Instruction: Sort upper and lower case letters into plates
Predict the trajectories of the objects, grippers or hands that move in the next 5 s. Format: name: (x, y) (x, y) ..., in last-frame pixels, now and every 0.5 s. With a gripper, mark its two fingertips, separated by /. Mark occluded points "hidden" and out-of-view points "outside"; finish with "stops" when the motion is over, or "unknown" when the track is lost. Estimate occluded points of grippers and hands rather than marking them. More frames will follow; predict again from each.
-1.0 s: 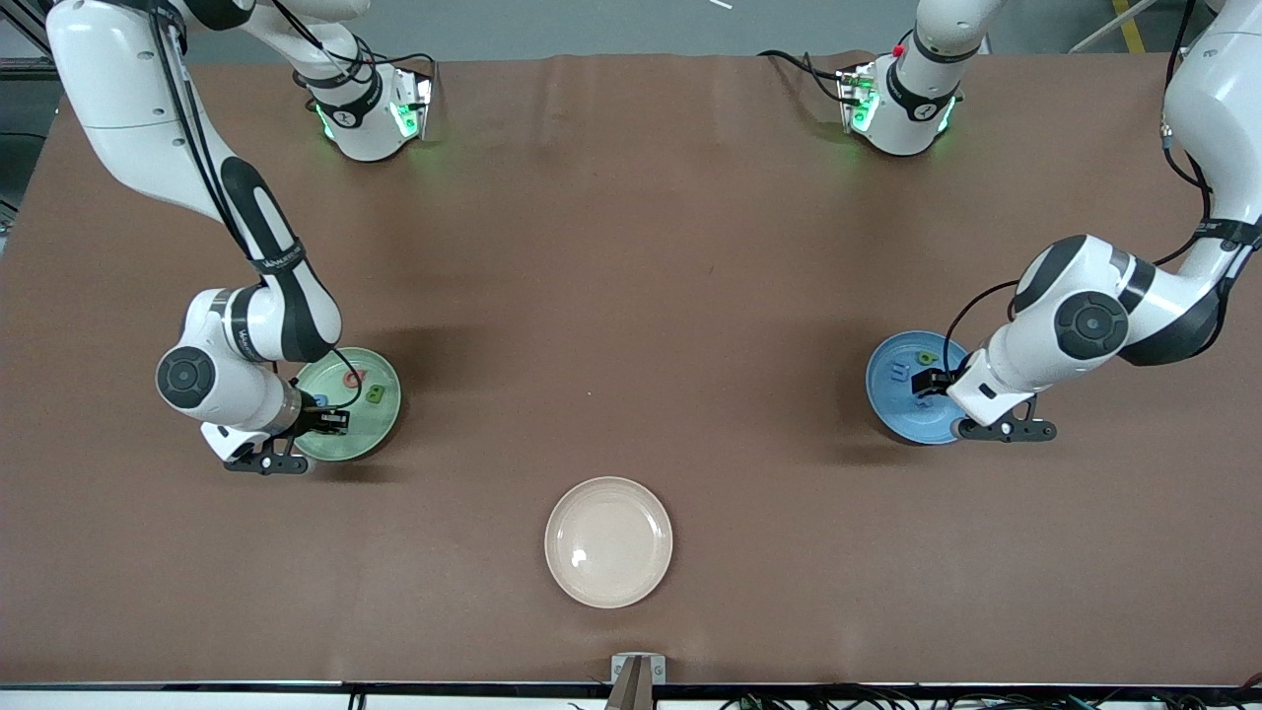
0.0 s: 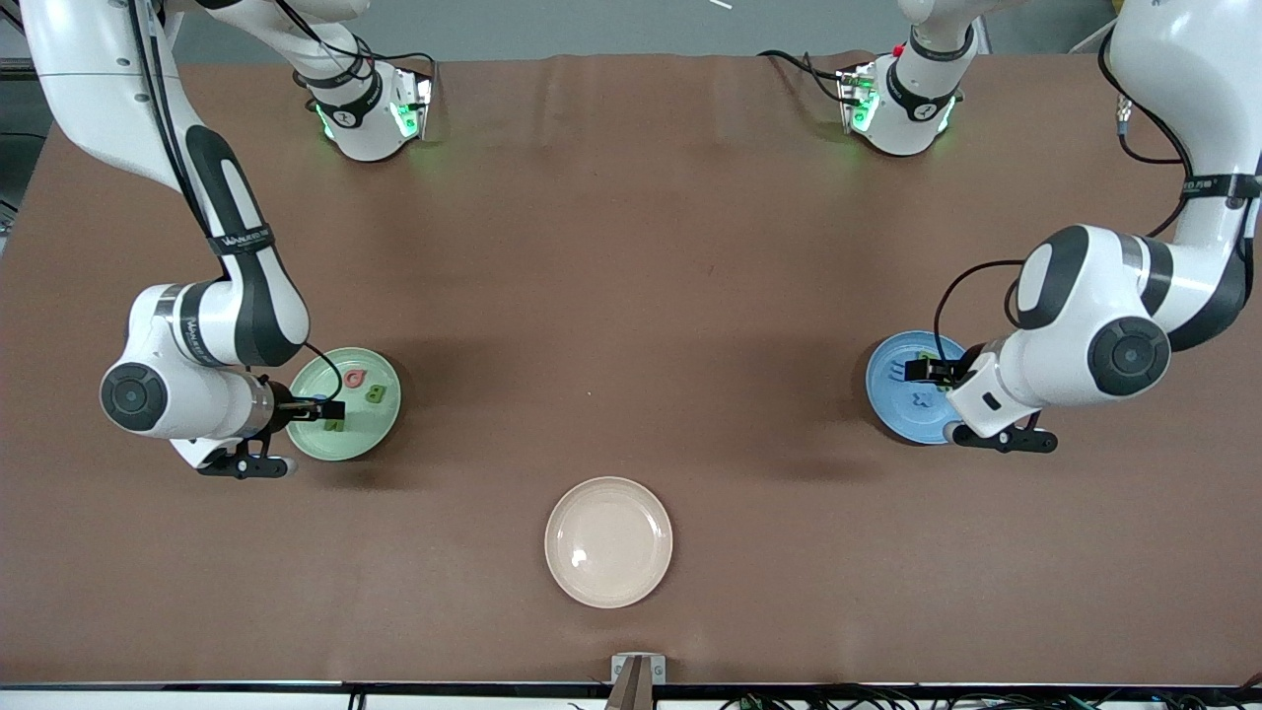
robot's left gripper: (914, 377)/(973, 381) (937, 369)/(998, 370) (1019, 358)/(1089, 351) (1116, 309)/(1192, 301) (1160, 279)/(1245, 272) (1149, 277)/(1236, 272) (1137, 280)/(1223, 276) (1133, 280)/(1218, 277) (1126, 280)/(1212, 277) (1124, 280)/(1209, 277) (1136, 280)/(1222, 276)
robot's right gripper: (286, 411)/(339, 412) (274, 410)/(329, 411) (222, 396)/(283, 395) (140, 370)/(208, 370) (106, 374)/(179, 373) (126, 373)/(199, 369) (118, 354)/(193, 351) (103, 309)/(180, 306) (94, 269)/(171, 266) (88, 254)/(166, 251) (92, 247)/(169, 243)

